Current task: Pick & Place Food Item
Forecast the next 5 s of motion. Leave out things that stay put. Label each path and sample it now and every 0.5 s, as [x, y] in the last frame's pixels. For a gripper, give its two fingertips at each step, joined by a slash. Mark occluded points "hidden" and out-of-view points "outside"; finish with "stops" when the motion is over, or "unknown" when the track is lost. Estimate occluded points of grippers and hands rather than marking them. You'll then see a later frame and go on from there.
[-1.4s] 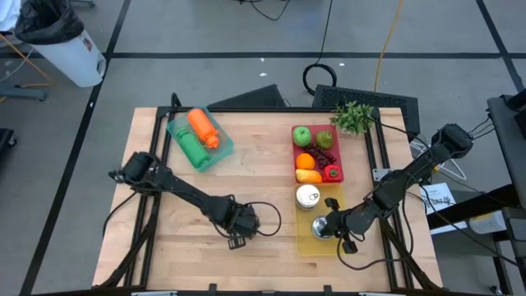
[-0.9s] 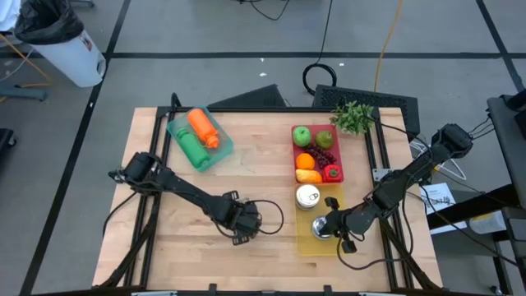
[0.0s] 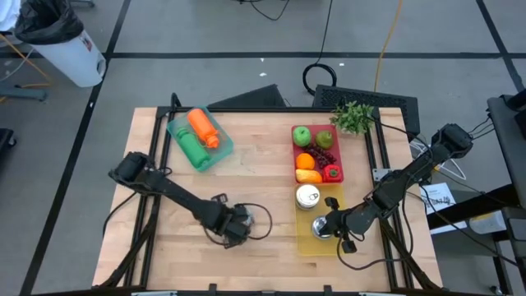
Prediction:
small silver tin can: [245, 219] [243, 218] [241, 218] [244, 218] [253, 217] [265, 217] [279, 217] [294, 217] [304, 217] [309, 219] [309, 219]
robot's left gripper: [231, 220]/[231, 220] [237, 212]/[238, 219] [249, 196]/[243, 216] [250, 203]/[242, 219] [248, 209]/[243, 219] [280, 211]/[280, 221] [315, 217]/[315, 225] [320, 216]/[321, 224] [320, 217]/[321, 226] [320, 209]/[322, 224] [299, 193]/[300, 210]
robot's right gripper: [319, 235]/[319, 234] [319, 235]/[319, 234] [319, 235]/[319, 234] [317, 232]/[317, 231] [317, 231]/[317, 231] [326, 220]/[325, 220] [331, 216]/[331, 215] [330, 210]/[330, 210] [330, 211]/[329, 210] [330, 211]/[329, 210] [323, 221]/[323, 220]

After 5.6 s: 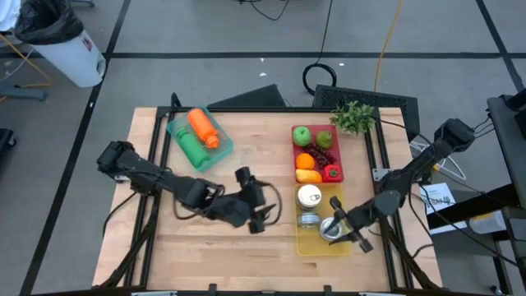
small silver tin can: [308, 220] [308, 220] [311, 224] [319, 230] [327, 228] [332, 228] [335, 229] [338, 229] stops
robot's left gripper: [272, 185]/[277, 204] [253, 191]/[256, 212] [247, 181]/[252, 199] [248, 179]/[252, 197] [248, 175]/[254, 193] [249, 178]/[254, 196] [249, 178]/[254, 196] [249, 178]/[254, 196] [229, 183]/[228, 204] [215, 166]/[217, 183] [208, 163]/[211, 177]
robot's right gripper: [330, 243]/[325, 236] [313, 223]/[313, 209] [313, 225]/[311, 216] [337, 236]/[335, 230] [339, 231]/[338, 223] [344, 239]/[342, 230] [347, 236]/[347, 227] [352, 230]/[352, 222] [374, 238]/[360, 232] [375, 200]/[364, 187] [348, 175]/[347, 162]

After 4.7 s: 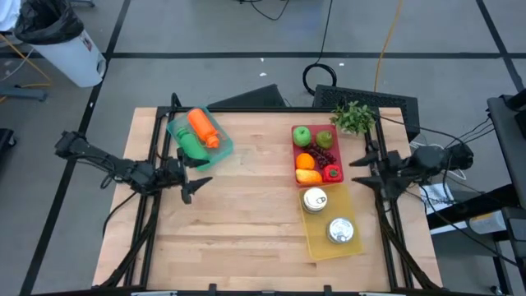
robot's right gripper: [354, 180]/[350, 167] [343, 168]/[344, 156] [337, 161]/[341, 150] [331, 173]/[334, 162] stops

